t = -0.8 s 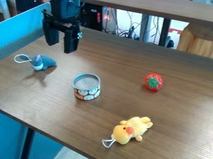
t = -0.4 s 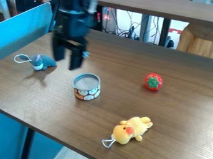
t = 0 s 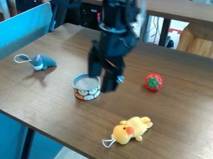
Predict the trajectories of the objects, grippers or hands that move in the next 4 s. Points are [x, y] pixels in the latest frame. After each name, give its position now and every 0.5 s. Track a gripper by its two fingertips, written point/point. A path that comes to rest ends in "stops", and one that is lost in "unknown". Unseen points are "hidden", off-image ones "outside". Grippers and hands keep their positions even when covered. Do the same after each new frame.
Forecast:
yellow plush duck: [131, 130] [131, 130] [130, 130] [118, 107] [76, 75] [33, 65] [8, 76] [1, 82] [18, 80]
black robot gripper: [94, 76]/[108, 91] [122, 113]/[133, 134] [124, 129]/[131, 144] [111, 110]/[118, 120] [71, 79]/[79, 85] [28, 66]/[40, 68] [7, 77]/[16, 81] [0, 82]/[11, 87] [8, 55]/[29, 60]

